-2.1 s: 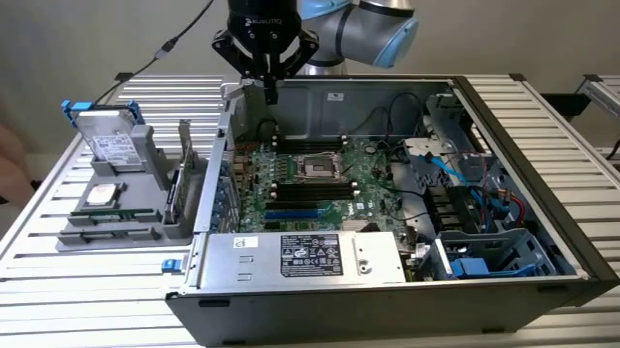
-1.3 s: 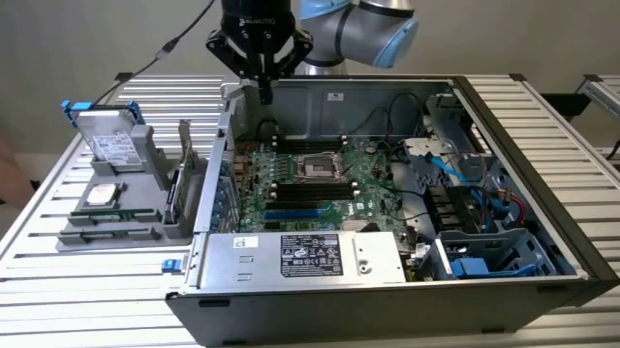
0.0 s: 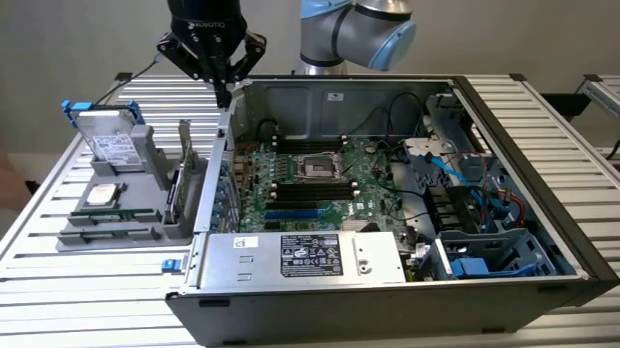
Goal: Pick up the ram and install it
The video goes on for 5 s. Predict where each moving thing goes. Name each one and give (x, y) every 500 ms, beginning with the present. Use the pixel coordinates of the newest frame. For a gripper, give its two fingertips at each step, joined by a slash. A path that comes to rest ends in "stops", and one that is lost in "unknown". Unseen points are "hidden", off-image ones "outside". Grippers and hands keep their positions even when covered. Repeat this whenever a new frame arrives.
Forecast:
gripper: (220, 103)/(220, 103) (203, 105)/(203, 105) (187, 108)/(187, 108) (171, 113)/(171, 113) (158, 118)/(158, 118) (147, 123)/(147, 123) (137, 128)/(137, 128) (125, 133)/(125, 133) (113, 138)/(113, 138) (103, 143)/(103, 143) (92, 149)/(92, 149)

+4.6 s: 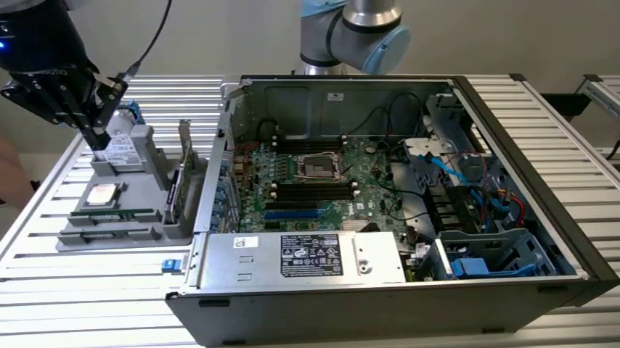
gripper: (101, 144)/(100, 144) (91, 150)/(91, 150) (88, 155)/(88, 155) (88, 158)/(88, 158) stops

